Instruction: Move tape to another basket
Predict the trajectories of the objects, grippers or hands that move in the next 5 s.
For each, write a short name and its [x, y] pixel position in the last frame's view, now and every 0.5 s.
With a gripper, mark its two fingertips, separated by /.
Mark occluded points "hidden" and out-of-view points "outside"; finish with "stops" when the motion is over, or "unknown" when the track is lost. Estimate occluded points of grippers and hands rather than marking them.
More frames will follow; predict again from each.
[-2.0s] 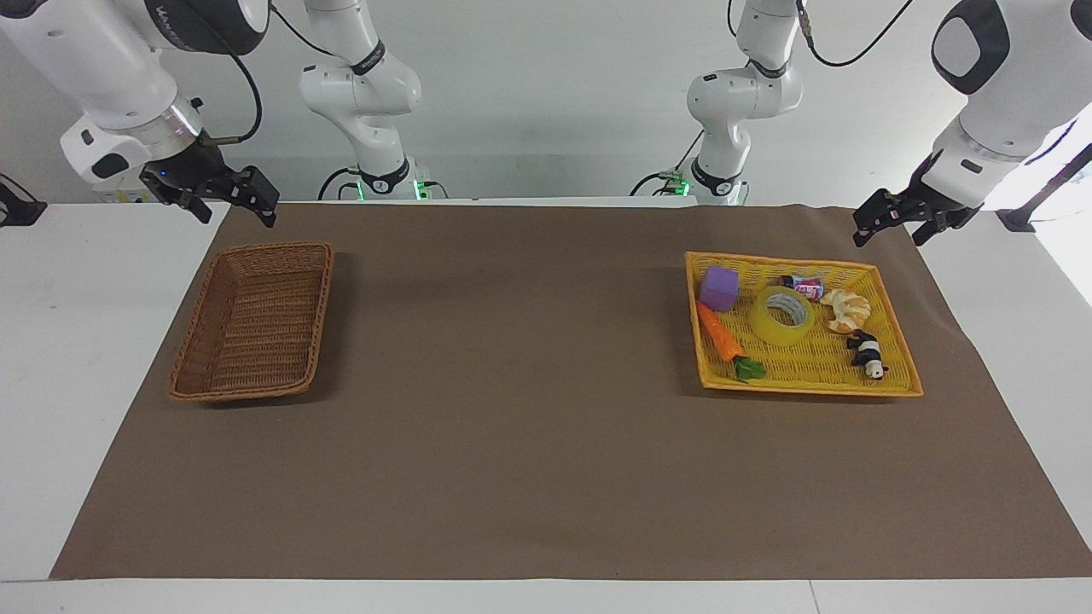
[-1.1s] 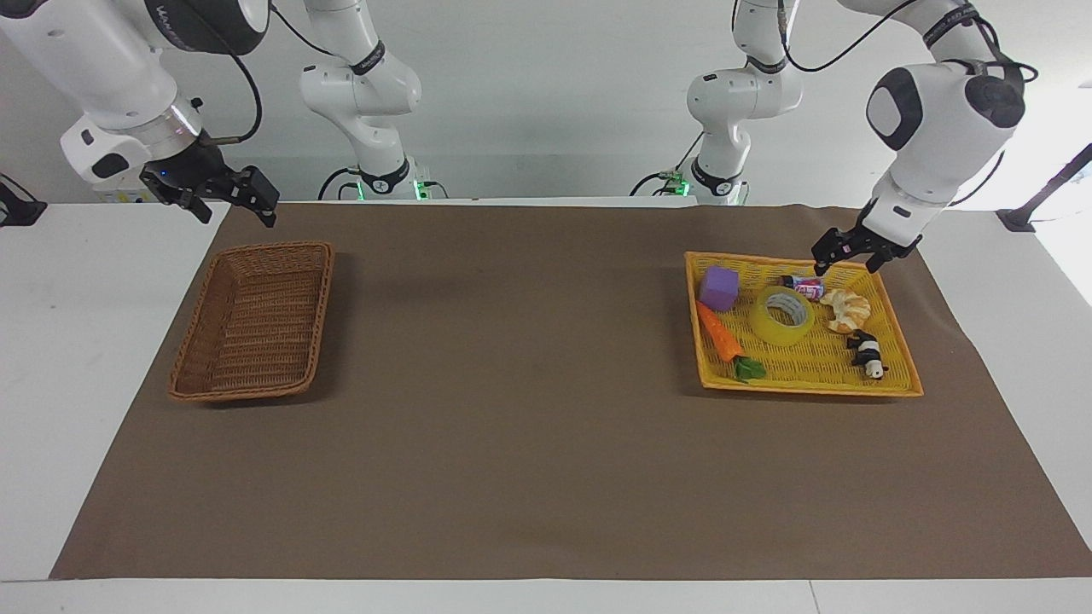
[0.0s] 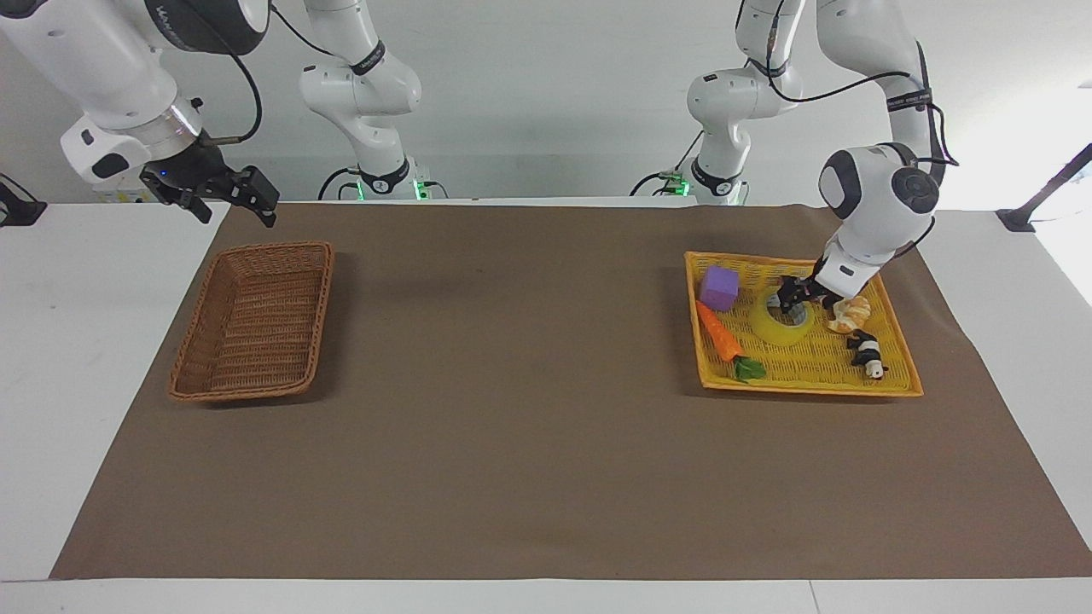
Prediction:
yellow tape roll: [781, 316] [781, 316] [781, 315] [772, 313] [704, 306] [631, 294] [616, 288] [610, 288] stops
robot's left gripper: [786, 311]/[825, 306] [783, 322]/[812, 319] [792, 322]/[801, 321] [806, 316]/[816, 315] [709, 316]/[718, 315] [639, 301]/[649, 300] [630, 298]/[640, 298] stops
robot's right gripper: [210, 218]/[269, 222] [210, 218]/[269, 222] [210, 218]/[270, 222] [210, 218]/[270, 222] [210, 218]/[270, 222] [204, 218]/[263, 222] [281, 237]/[325, 212] [406, 277]/[428, 237] [512, 297]/[537, 259] [544, 298]/[572, 264] [562, 295]/[588, 263]

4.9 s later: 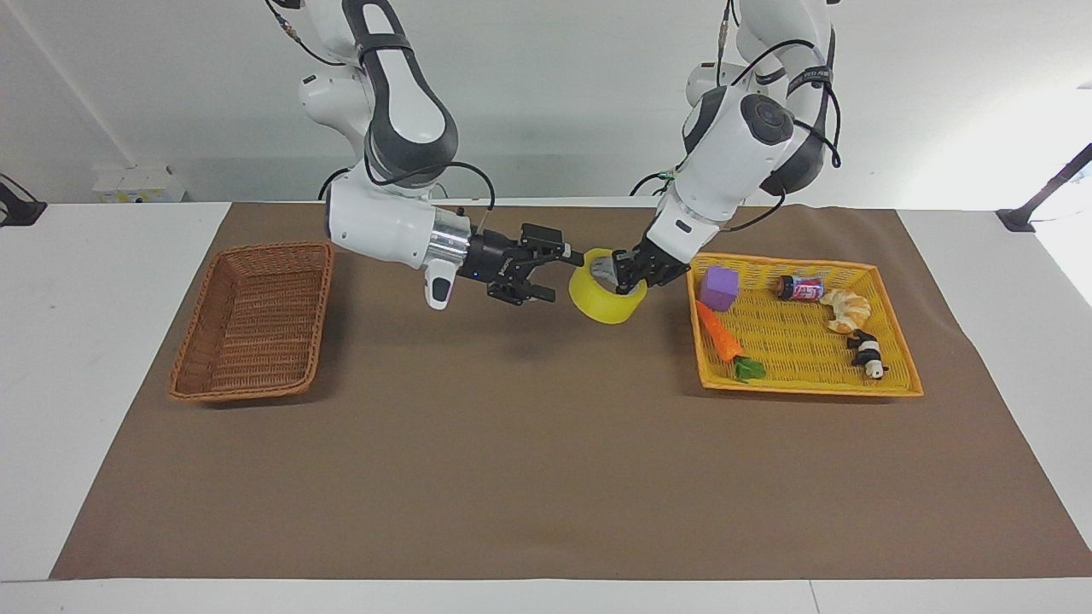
yellow tape roll: [607, 287] [607, 287] [607, 287] [608, 286] [609, 285] [592, 288] [437, 298] [288, 288] [263, 293] [274, 297] [283, 298]
robot's left gripper: [622, 297]/[632, 297] [622, 296]/[632, 296] [622, 296]/[632, 295] [623, 295]/[633, 295] [619, 294]/[635, 293] [652, 263]/[695, 260] [809, 270]/[850, 260] [888, 264]/[931, 255] [886, 264]/[929, 256] [897, 261]/[942, 252] [881, 249]/[933, 242]
robot's right gripper: [556, 295]/[582, 262] [570, 296]/[597, 266] [573, 295]/[599, 265] [585, 289]/[604, 268] [589, 288]/[604, 271] [571, 293]/[585, 275] [432, 310]/[442, 294] [261, 287]/[267, 273] [249, 299]/[257, 285] [258, 299]/[268, 286] [271, 302]/[281, 290]

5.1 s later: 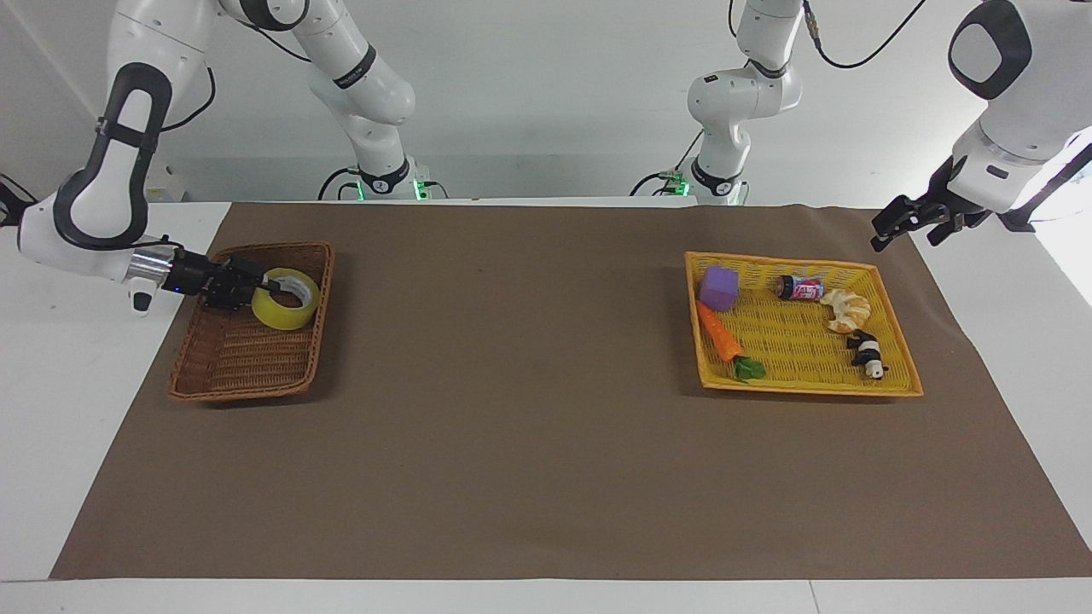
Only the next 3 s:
robot's right gripper: [270, 302]/[281, 289] [250, 310]/[272, 286] [195, 297]/[236, 274] [191, 244]/[248, 238] [183, 218]/[247, 216] [184, 218]/[251, 215] [178, 218]/[241, 218]

